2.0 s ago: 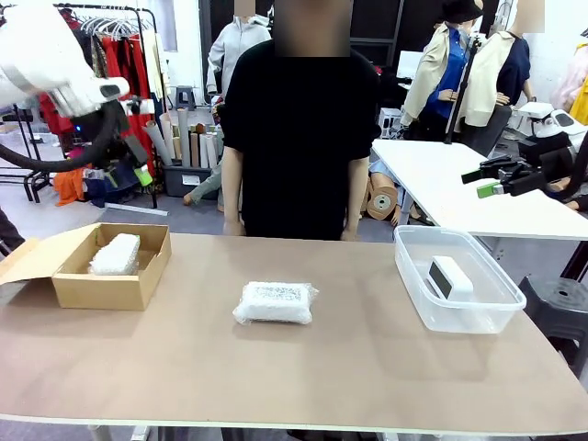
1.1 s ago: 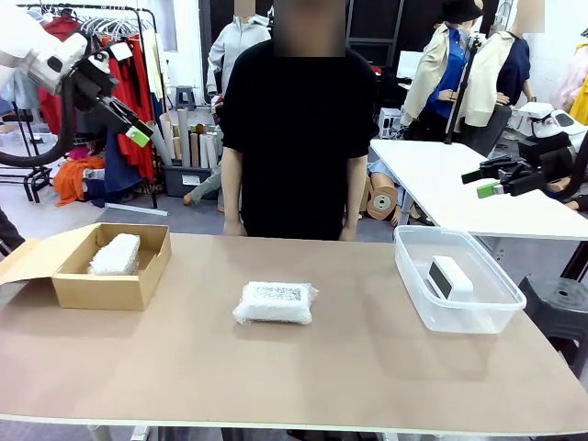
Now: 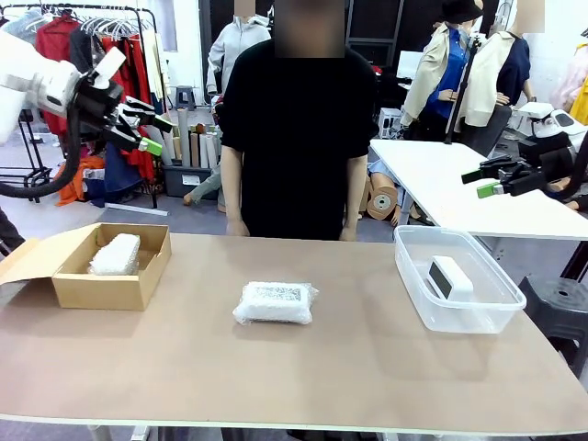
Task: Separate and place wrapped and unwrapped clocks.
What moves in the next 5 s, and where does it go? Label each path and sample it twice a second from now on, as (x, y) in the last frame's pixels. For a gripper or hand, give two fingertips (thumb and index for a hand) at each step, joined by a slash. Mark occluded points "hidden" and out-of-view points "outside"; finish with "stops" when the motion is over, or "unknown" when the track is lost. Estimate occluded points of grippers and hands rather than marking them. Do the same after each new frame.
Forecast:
hand on the left: (248, 239)/(242, 246) (248, 239)/(242, 246) (253, 235)/(247, 241) (261, 225)/(258, 238) (268, 218)/(265, 239) (272, 223)/(267, 249) (277, 224)/(272, 251) (280, 222)/(272, 249) (281, 219)/(271, 245) stops
hand on the right: (341, 243)/(346, 252) (341, 243)/(346, 252) (341, 243)/(346, 252) (336, 242)/(340, 251) (330, 241)/(334, 249) (330, 240)/(332, 248) (334, 239)/(336, 246) (345, 241)/(350, 248) stops
robot's left gripper: (161, 150)/(171, 129) (156, 152)/(164, 132) (157, 152)/(164, 132) (157, 152)/(164, 132) (157, 152)/(164, 132) (157, 152)/(164, 132) (157, 152)/(164, 132) (157, 152)/(164, 132) (157, 152)/(164, 132) (164, 173)/(171, 155) (179, 219)/(191, 204)

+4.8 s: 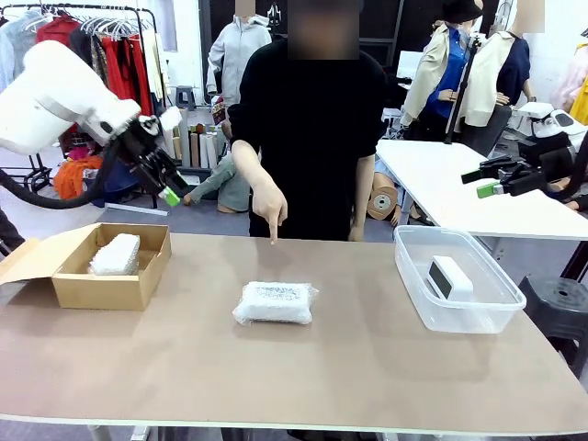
hand on the left: (284, 219)/(274, 243) (284, 219)/(274, 243) (285, 219)/(274, 243) (284, 219)/(273, 244) (282, 219)/(272, 244) (282, 218)/(272, 242) (286, 218)/(278, 242) (291, 218)/(285, 242) (292, 218)/(286, 243) (293, 219)/(286, 243) outside
robot's left gripper: (177, 202)/(186, 186) (184, 239)/(197, 224) (183, 239)/(196, 224) (183, 240)/(196, 225) (189, 234)/(204, 218) (219, 242)/(230, 223) (247, 267)/(256, 242) (259, 275)/(268, 251) (261, 277)/(271, 253) (270, 288)/(279, 264) (274, 300)/(281, 274)

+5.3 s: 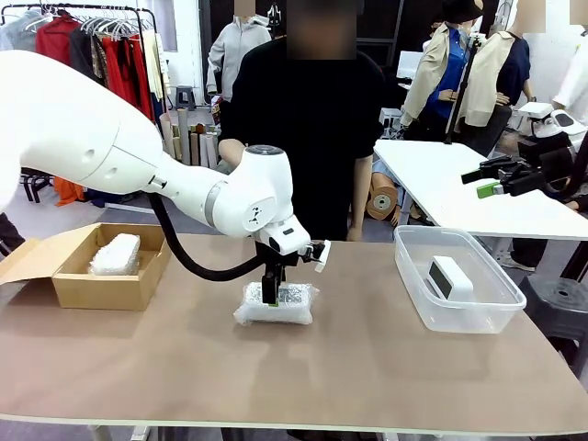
bubble-wrapped clock: (276, 303) (276, 303) (276, 303) (275, 303) (274, 299) (274, 294) (273, 292) (271, 278) (267, 248) (269, 204) (272, 185)
robot's left gripper: (276, 306)/(284, 280) (279, 308)/(286, 281) (274, 307)/(283, 282) (277, 312)/(283, 285) (275, 306)/(279, 283) (275, 296)/(278, 281) (275, 290)/(276, 283) (270, 281)/(271, 276) (268, 247)/(270, 242) (265, 190)/(268, 185) (272, 172)/(276, 167)

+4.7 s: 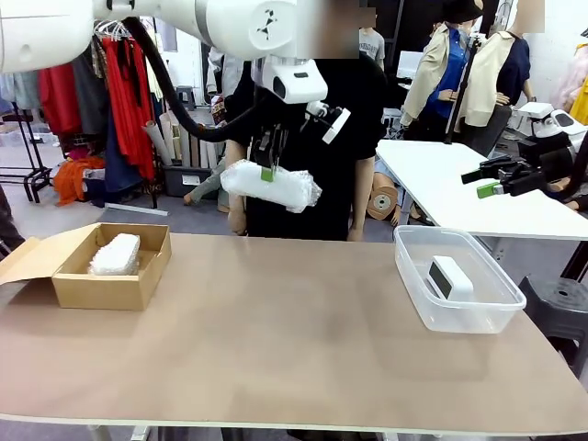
bubble-wrapped clock: (271, 186) (272, 185) (273, 184) (267, 182) (232, 178) (163, 174) (144, 185) (148, 191) (149, 198) (150, 206) (147, 225)
robot's left gripper: (270, 176)/(273, 171) (272, 175)/(275, 170) (272, 175)/(275, 171) (272, 175)/(275, 171) (234, 166)/(237, 161) (166, 165)/(165, 161) (146, 179)/(141, 175) (153, 181)/(148, 177) (157, 180)/(151, 179) (153, 192)/(147, 193) (149, 211)/(143, 213)

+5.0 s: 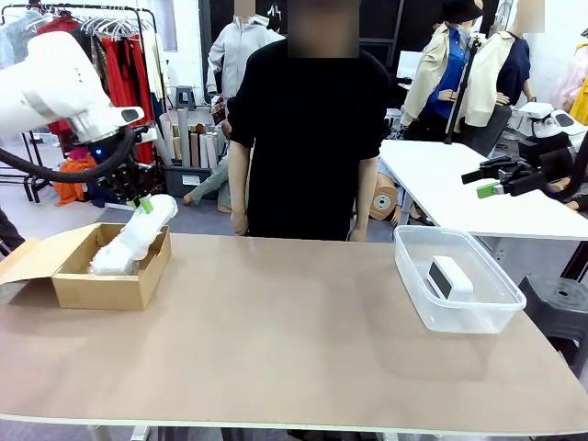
bubble-wrapped clock: (147, 225) (141, 239) (147, 239) (138, 241) (127, 242) (126, 243) (133, 250) (132, 254) (136, 257) stops
bubble-wrapped clock: (116, 258) (115, 258) (115, 258) (111, 258) (103, 258) stops
robot's left gripper: (149, 211)/(143, 213) (143, 225)/(136, 227) (148, 224)/(142, 226) (141, 228)/(135, 231) (127, 229)/(121, 233) (122, 230)/(116, 233) (133, 242)/(127, 245) (132, 243)/(126, 246) (134, 240)/(121, 247) (137, 223)/(109, 236) (138, 218)/(105, 229)

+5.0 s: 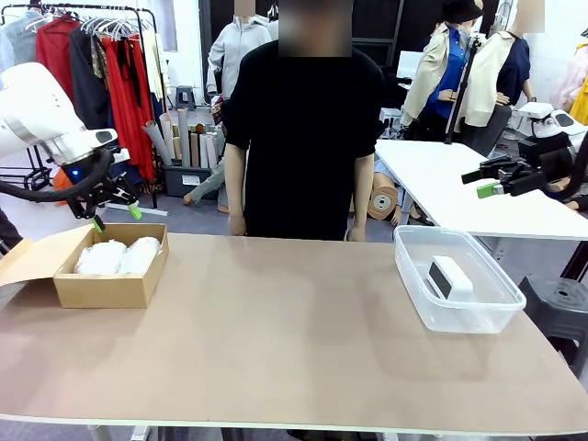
hand on the left: (244, 232)/(240, 239) (245, 232)/(240, 239) (245, 232)/(240, 239) (245, 232)/(240, 239) (246, 232)/(239, 238) (249, 234)/(243, 240) (253, 236)/(247, 243) (256, 236)/(251, 243) (256, 236)/(250, 243) (249, 236)/(244, 243) (245, 235)/(240, 243)
robot's left gripper: (138, 218)/(105, 229) (137, 218)/(103, 226) (136, 219)/(102, 227) (137, 219)/(103, 227) (133, 200)/(109, 200) (138, 152)/(135, 151) (138, 145)/(141, 148) (139, 146)/(143, 145) (144, 159)/(154, 146) (155, 160)/(160, 139) (163, 161)/(165, 143)

